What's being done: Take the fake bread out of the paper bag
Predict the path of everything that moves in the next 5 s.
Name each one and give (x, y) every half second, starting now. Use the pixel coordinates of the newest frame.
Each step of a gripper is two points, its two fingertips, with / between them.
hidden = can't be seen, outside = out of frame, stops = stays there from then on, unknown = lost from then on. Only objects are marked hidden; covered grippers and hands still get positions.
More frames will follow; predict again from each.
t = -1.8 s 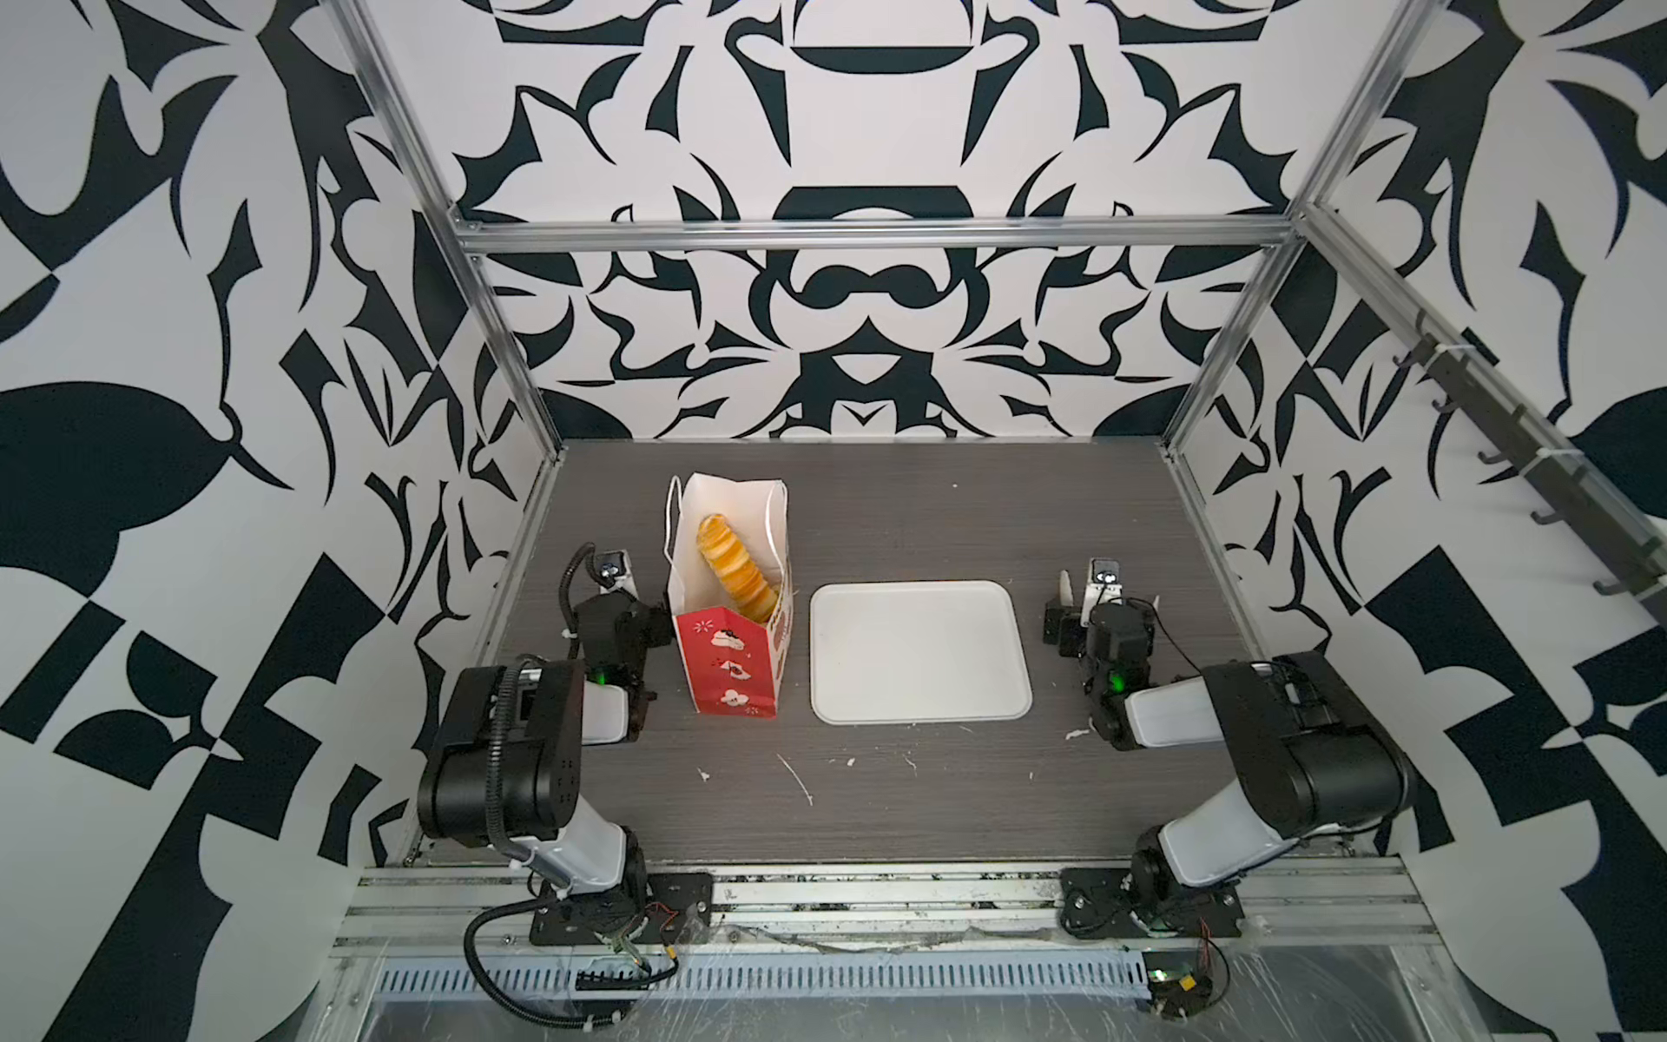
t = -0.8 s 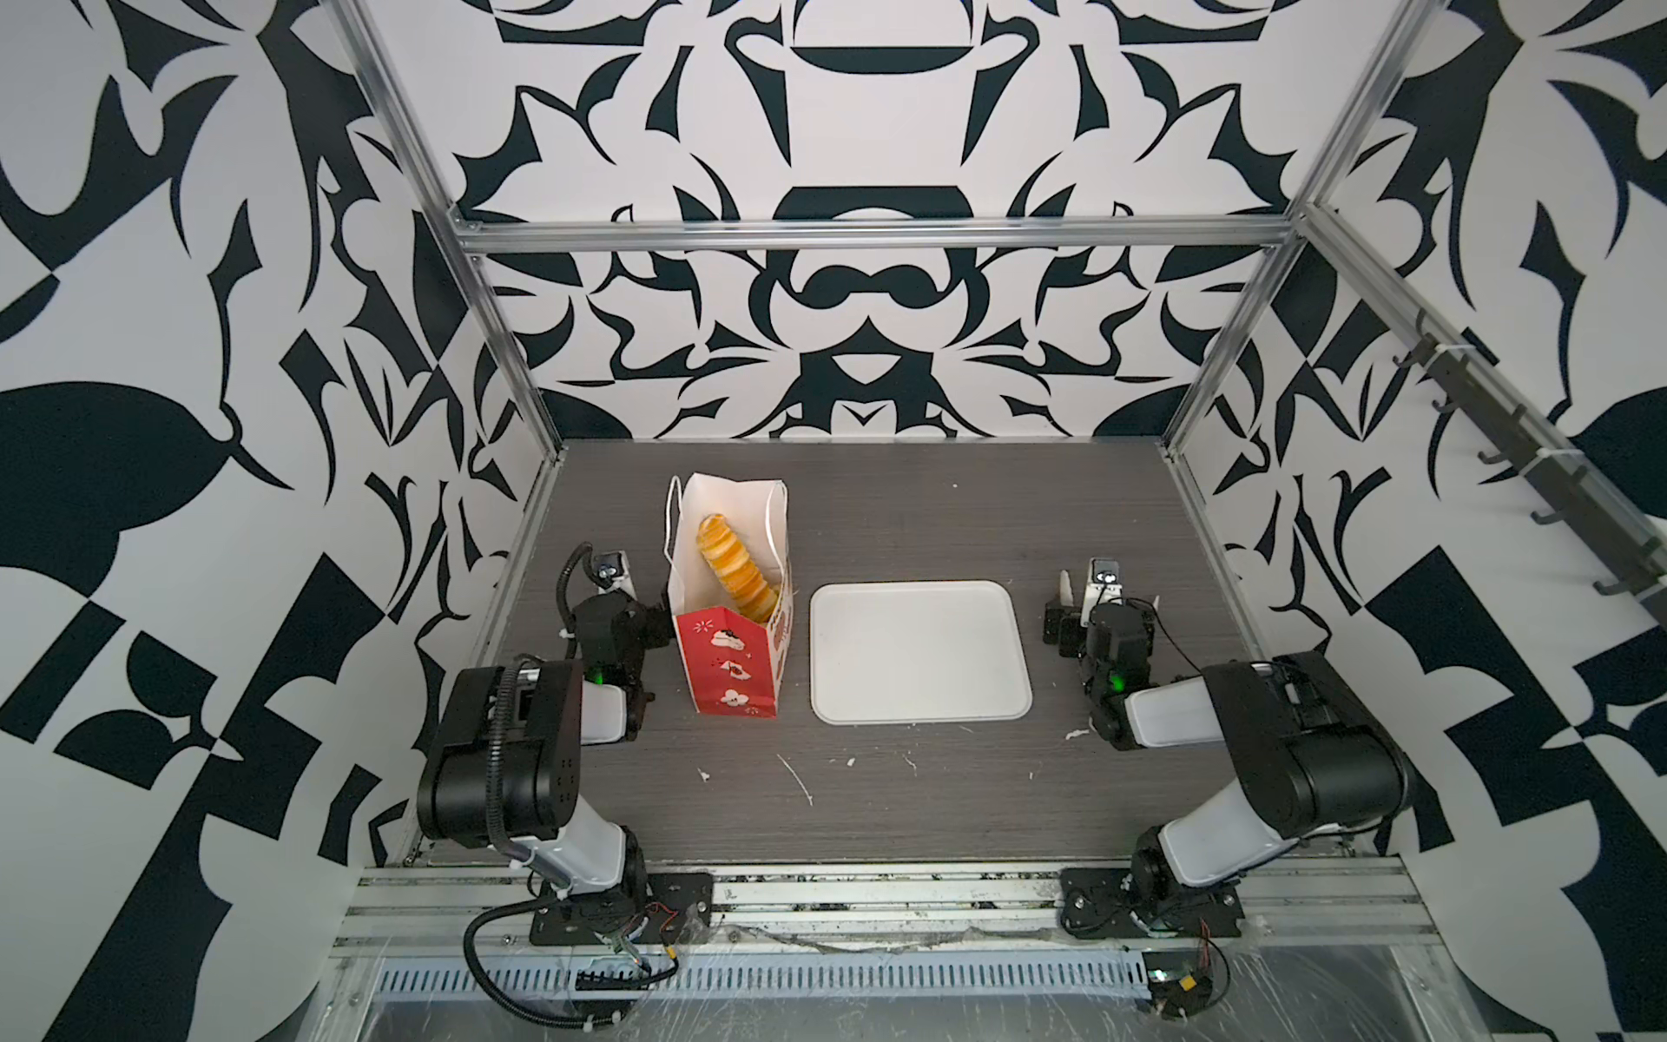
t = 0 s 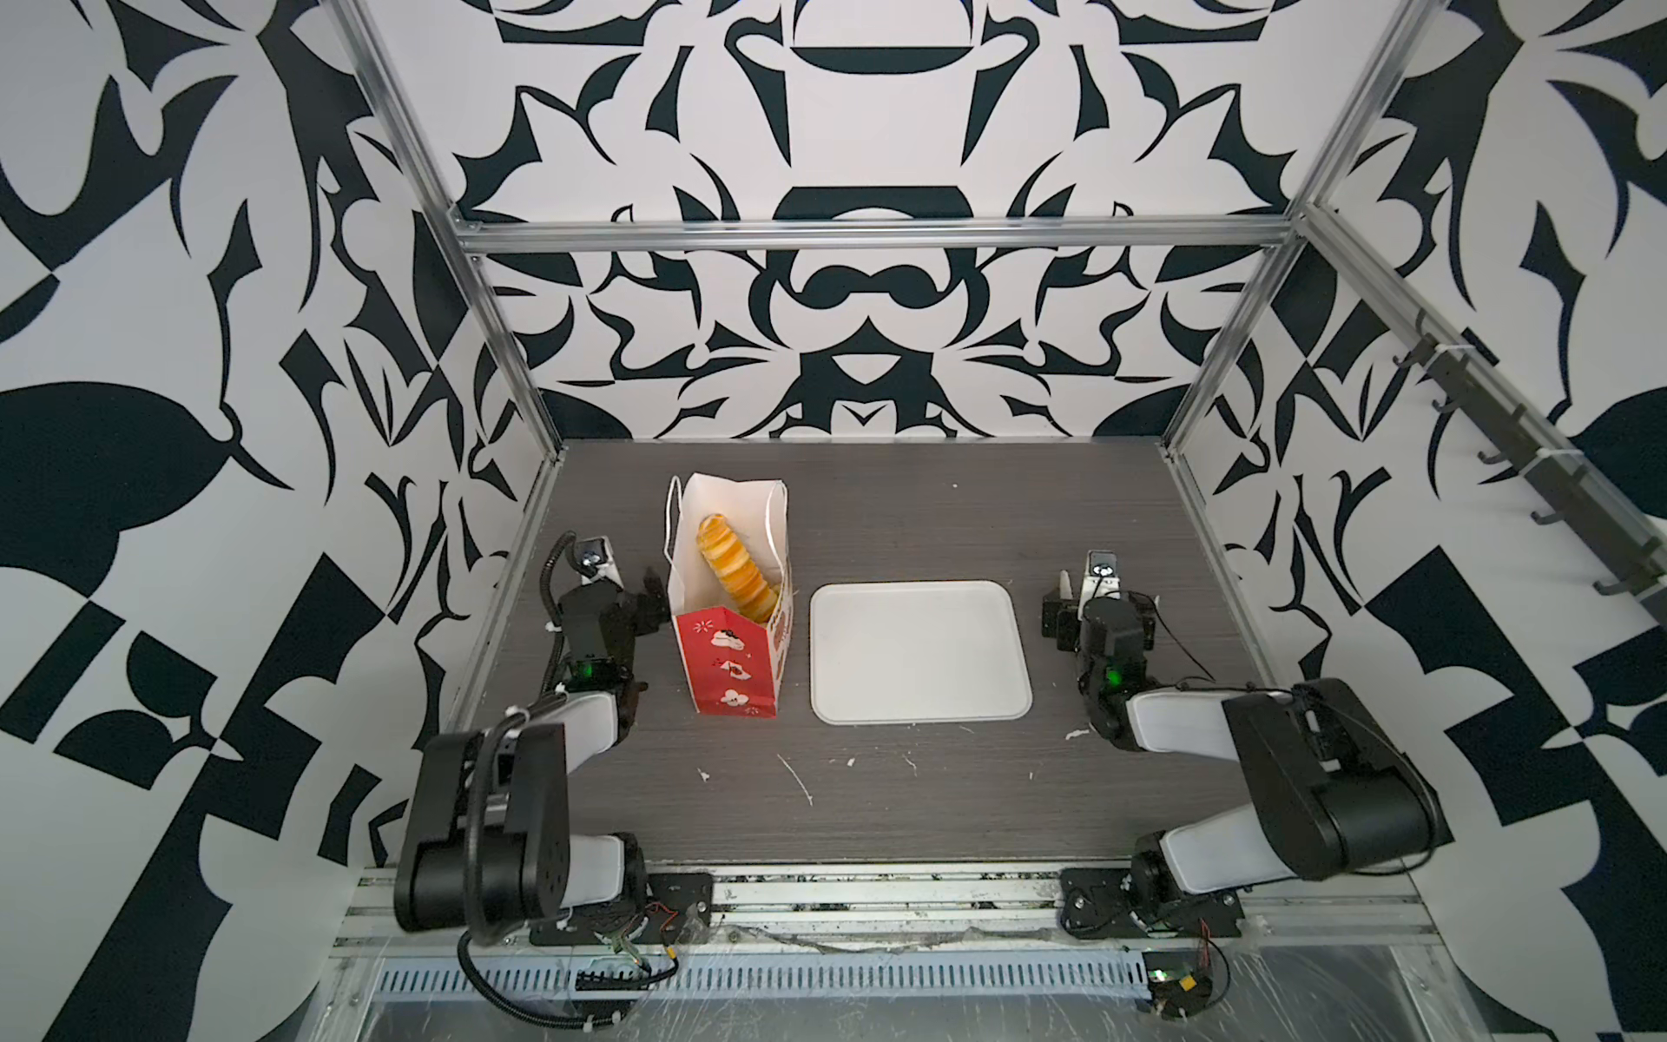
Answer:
red and white paper bag: (732, 597) (732, 597) (732, 597) (732, 597) (734, 596) (730, 576) (703, 497) (697, 460) (761, 480) (774, 528) (779, 546)
long ridged bread loaf: (737, 568) (737, 568) (737, 568) (737, 568) (742, 567) (737, 555) (700, 474) (688, 438) hidden hidden hidden
robot's left gripper: (587, 582)/(645, 569) (516, 497)/(589, 469) (620, 551)/(692, 544) (655, 543)/(698, 541) (670, 540)/(686, 539) (685, 510)/(685, 510) (653, 429)/(654, 429) (671, 396)/(671, 396) (757, 428)/(757, 429) (778, 496)/(778, 496) (781, 504)/(781, 504)
robot's right gripper: (1060, 592)/(1128, 596) (1059, 546)/(1133, 553) (1042, 580)/(1113, 584) (1037, 587)/(1106, 590) (1032, 594)/(1100, 596) (1031, 595)/(1099, 596) (1032, 591)/(1100, 593) (1034, 588)/(1102, 590) (1026, 596)/(1094, 598) (1077, 601)/(1147, 622) (1071, 650)/(1137, 675)

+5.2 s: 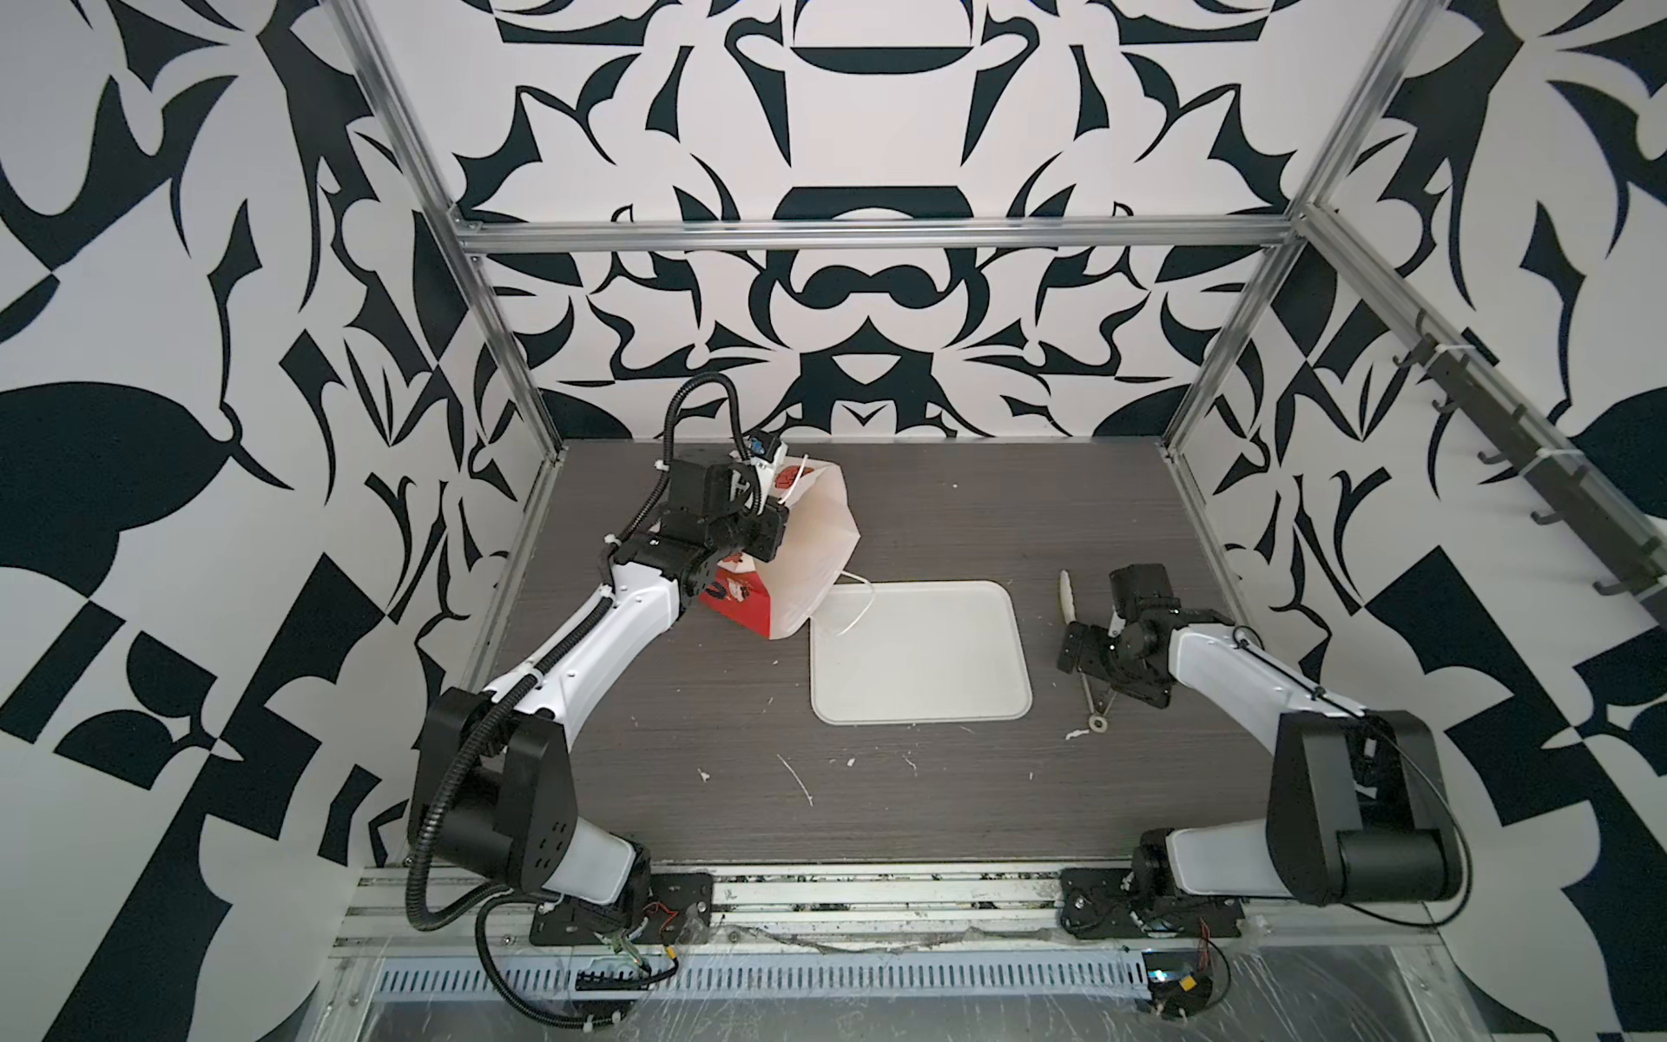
metal tongs with white tips: (1097, 649) (1097, 649) (1098, 649) (1087, 649) (998, 640) (909, 630) (879, 636) (866, 618) (881, 593) (864, 600) (826, 593)
robot's left gripper: (780, 501)/(781, 501) (781, 506)/(782, 506) (781, 506)/(781, 506) (776, 507)/(776, 507) (776, 509)/(777, 509) (803, 528)/(804, 528) (797, 536)/(797, 536) stops
robot's right gripper: (1067, 661)/(1131, 686) (1073, 665)/(1129, 689) (1075, 671)/(1126, 689) (1089, 674)/(1100, 678) (956, 610)/(966, 608) (893, 656)/(901, 651) (875, 655)/(890, 648) (874, 645)/(890, 637) (902, 620)/(915, 600) (904, 616)/(914, 591) (878, 611)/(881, 583)

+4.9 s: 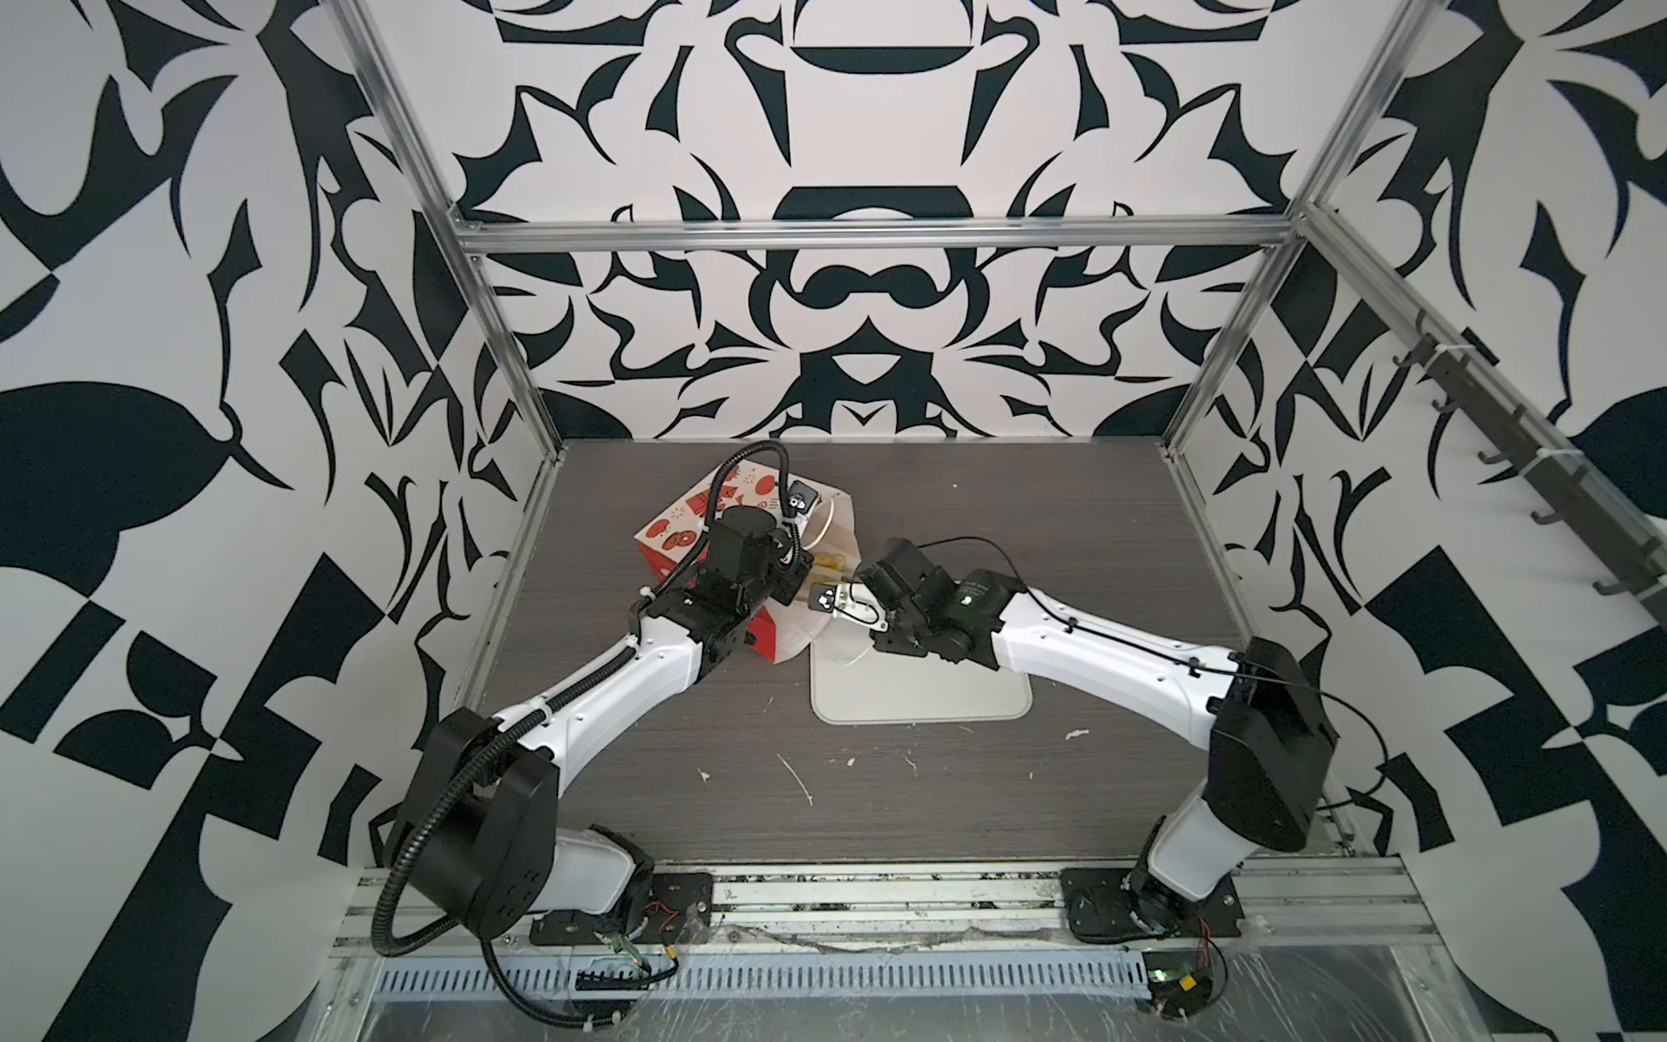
red and white paper bag: (753, 552) (743, 550) (742, 550) (742, 549) (745, 548) (746, 548) (741, 541) (724, 530) (706, 529) stops
long ridged bread loaf: (800, 555) (790, 555) (788, 555) (787, 554) (788, 554) (800, 569) (846, 578) (881, 585) (922, 620) (949, 634) (966, 643)
metal tongs with white tips: (831, 594) (806, 589) (802, 589) (801, 588) (810, 587) (851, 589) (927, 602) (969, 636) (999, 677) (1017, 699) (1032, 708)
robot's left gripper: (789, 530)/(789, 530) (784, 529)/(784, 529) (781, 528)/(781, 528) (781, 526)/(781, 527) (783, 530)/(783, 530) (786, 522)/(786, 522) (781, 518)/(781, 518) (764, 500)/(765, 500) (739, 491)/(739, 491) stops
robot's right gripper: (883, 614)/(888, 586) (868, 599)/(868, 572) (868, 593)/(868, 567) (873, 584)/(874, 567) (878, 592)/(878, 576) (892, 600)/(896, 583) (943, 628)/(953, 618) (978, 664)/(988, 660) (999, 693)/(1010, 694) (1016, 717)/(1028, 721) (1025, 728)/(1043, 735)

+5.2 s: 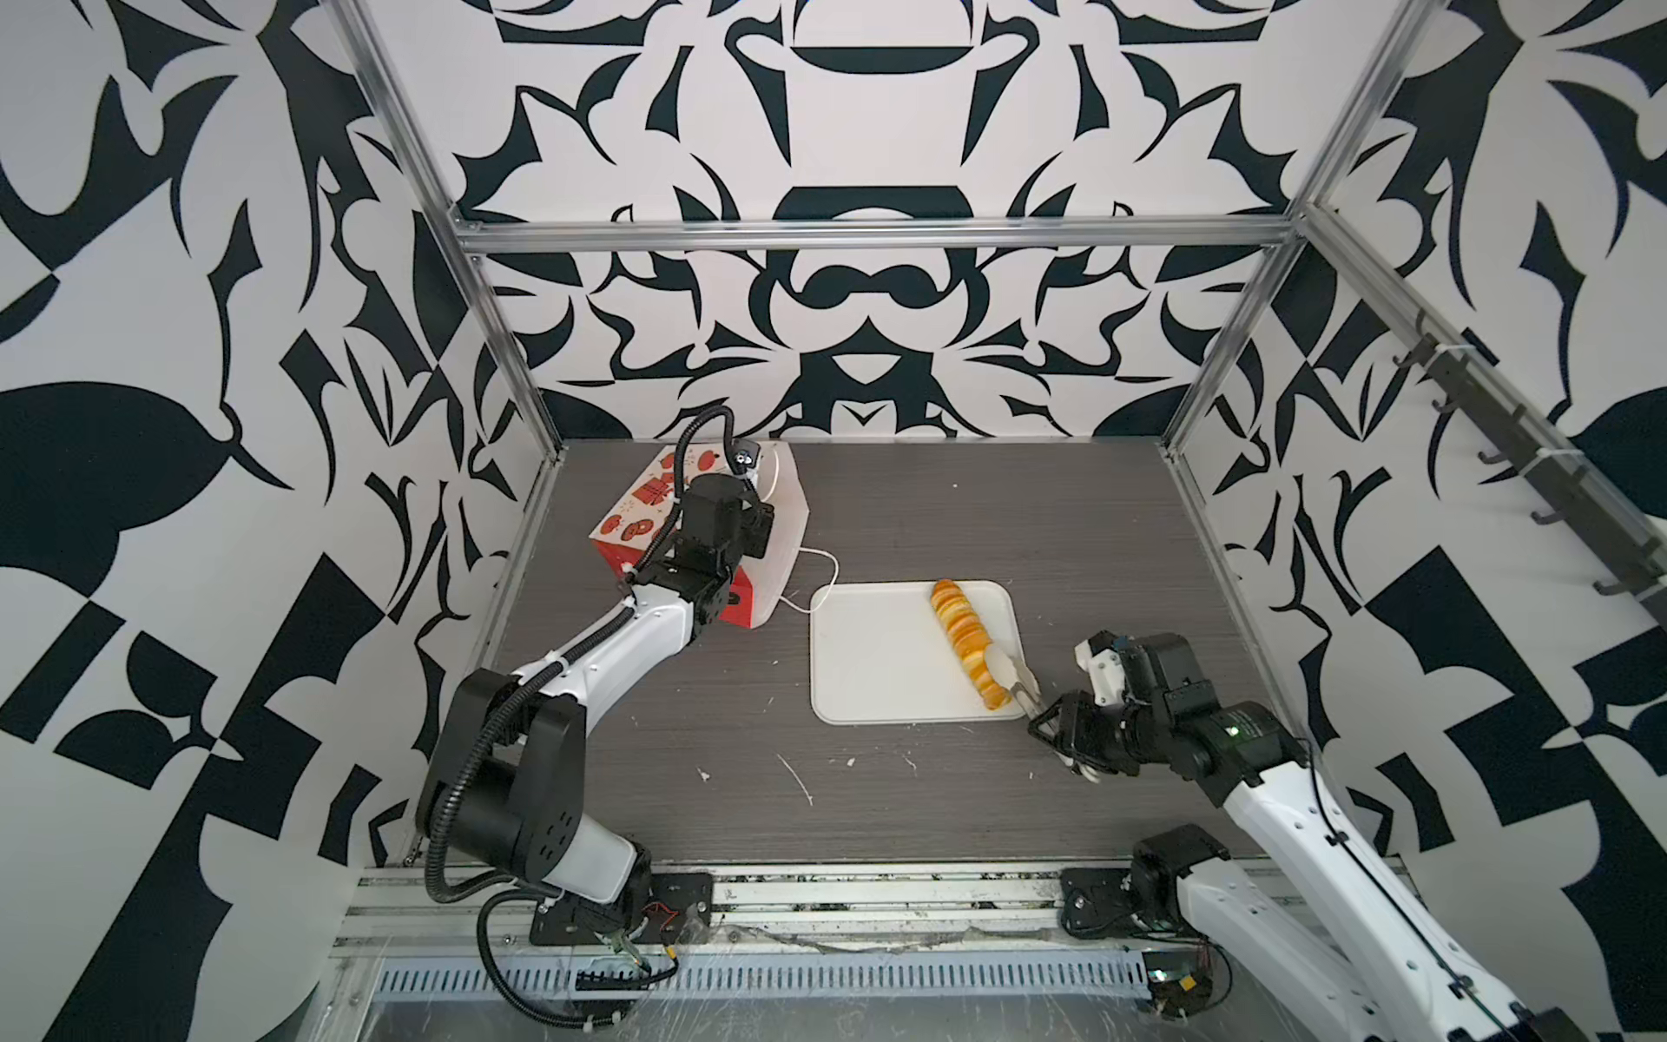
red and white paper bag: (708, 529) (712, 530) (716, 531) (740, 539) (751, 546) stops
metal tongs with white tips: (1037, 709) (1011, 691) (985, 674) (987, 667) (1001, 667) (1008, 665) (969, 654) (854, 630) (843, 609) (837, 596) (821, 587)
robot's left gripper: (744, 491)/(744, 491) (744, 490)/(744, 490) (747, 489)/(747, 490) (770, 501)/(771, 501) (785, 521)/(785, 521) (788, 529)/(788, 529) stops
robot's right gripper: (1030, 728)/(1051, 737) (1055, 696)/(1076, 702) (972, 685)/(989, 688) (986, 686)/(1003, 688) (1002, 688)/(1021, 690) (1014, 687)/(1033, 688) (978, 667)/(994, 667) (856, 657)/(872, 651) (856, 622)/(874, 609) (855, 613)/(873, 592) (834, 602)/(850, 580)

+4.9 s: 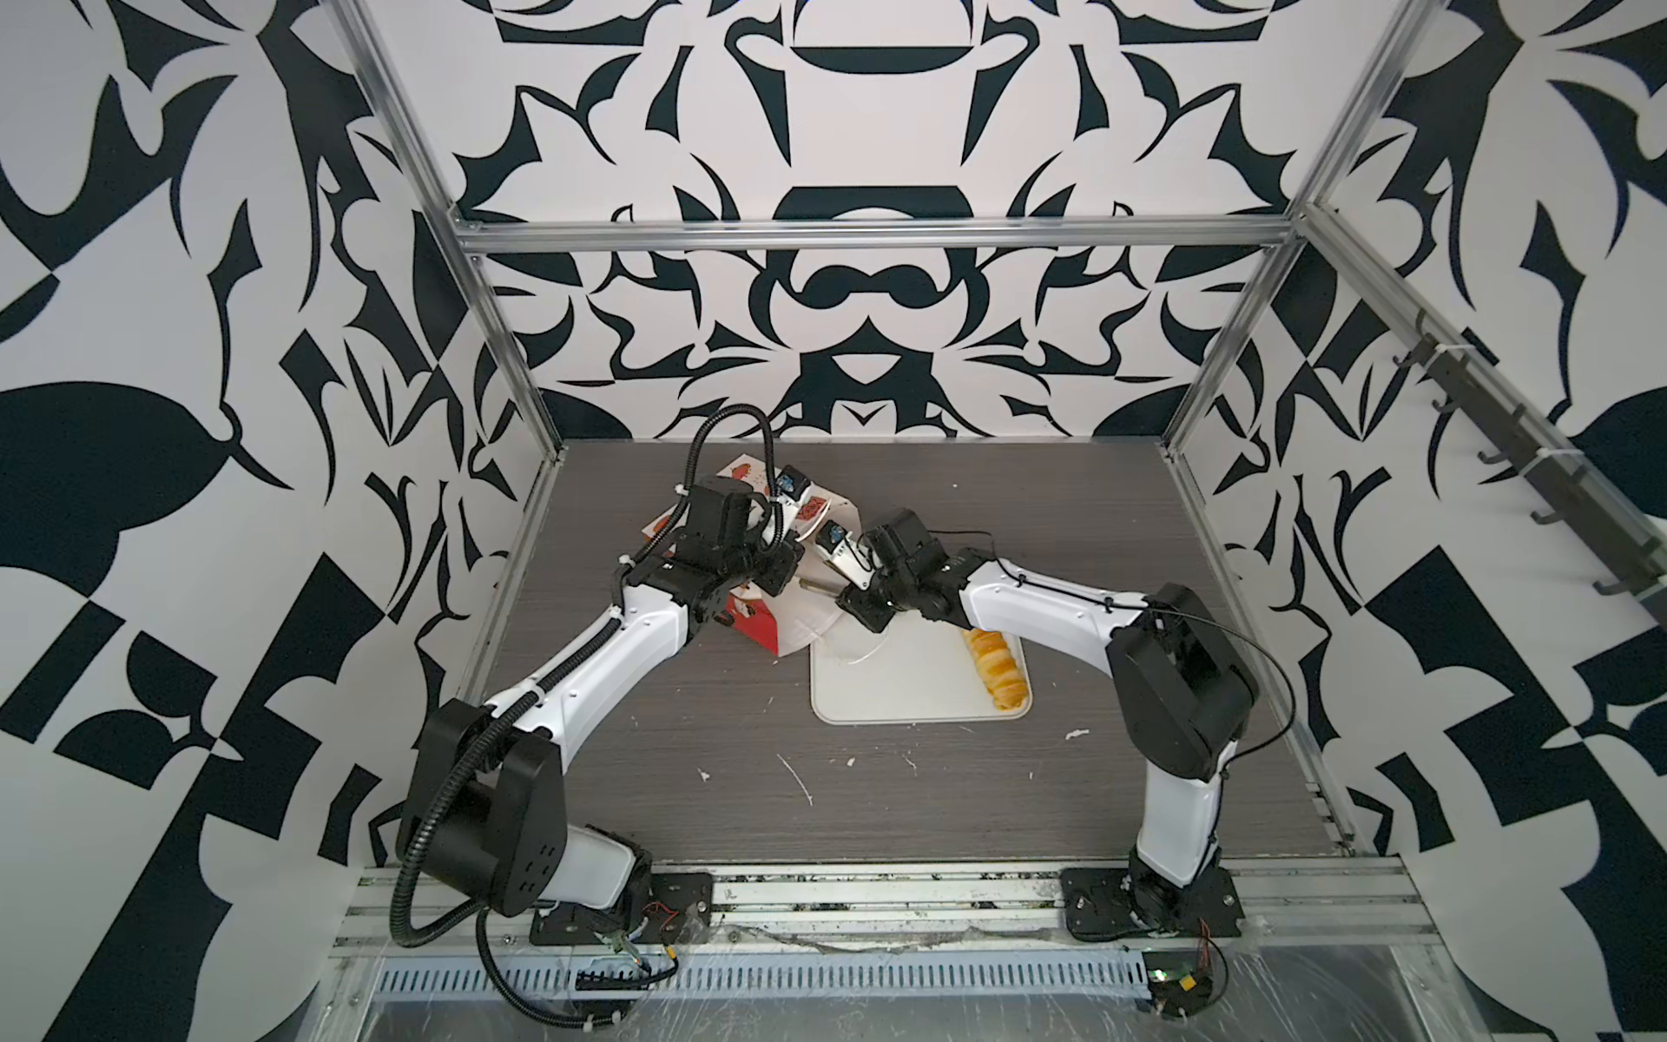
small golden bread: hidden hidden hidden (789, 584) (813, 597) (891, 573) (930, 612) (927, 625) stops
metal tongs with white tips: (823, 589) (817, 581) (826, 581) (862, 599) (893, 633) (979, 633) (997, 656) (985, 671) (966, 669) (946, 655) (939, 658)
robot's right gripper: (839, 603)/(856, 581) (830, 602)/(841, 588) (845, 599)/(855, 585) (880, 622)/(890, 608) (912, 654)/(922, 643) (986, 658)/(999, 648) (1016, 687)/(1031, 678) (998, 695)/(1017, 686) (977, 693)/(1000, 684) (957, 669)/(976, 661) (937, 682)/(953, 676)

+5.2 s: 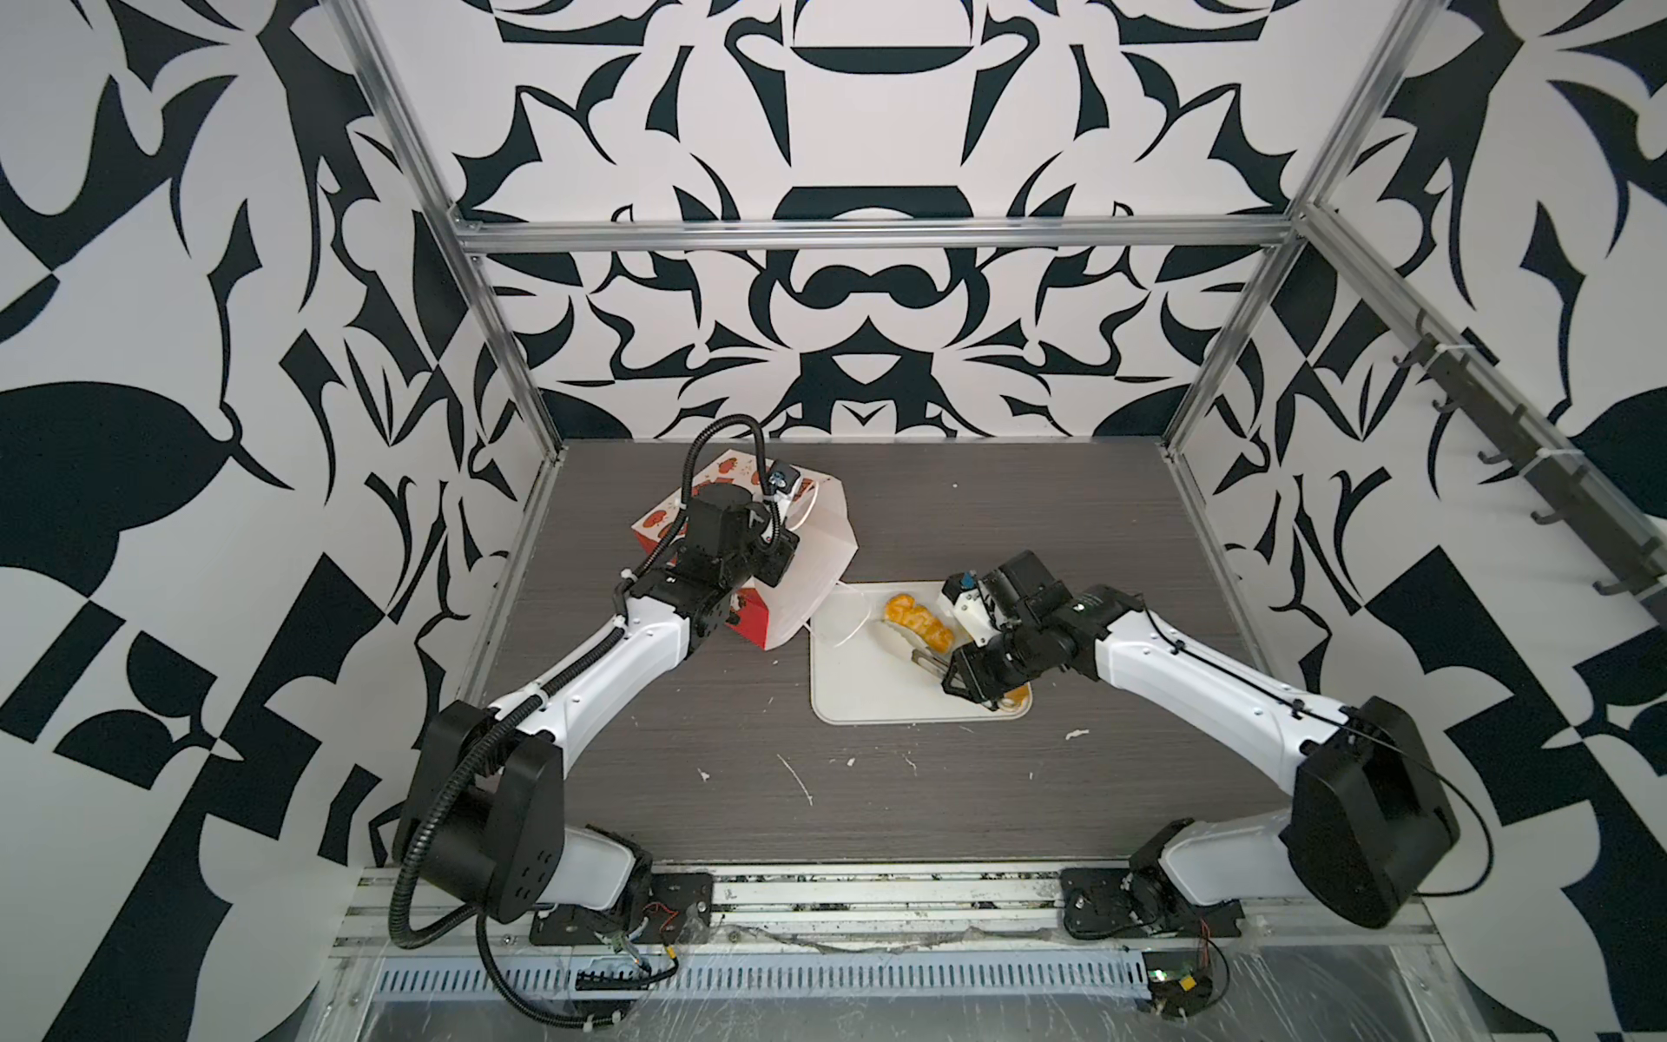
metal tongs with white tips: (940, 664) (934, 646) (899, 627) (862, 618) (838, 612) (815, 606) (817, 606) (831, 603) (815, 598) (795, 594) (800, 594)
robot's right gripper: (946, 686)/(962, 680) (950, 673)/(965, 668) (909, 652)/(923, 639) (860, 626)/(875, 609) (841, 613)/(855, 592) (836, 608)/(848, 585) (845, 608)/(857, 586) (839, 600)/(854, 583) (812, 619)/(828, 607) (798, 620)/(813, 606) (812, 616)/(826, 598)

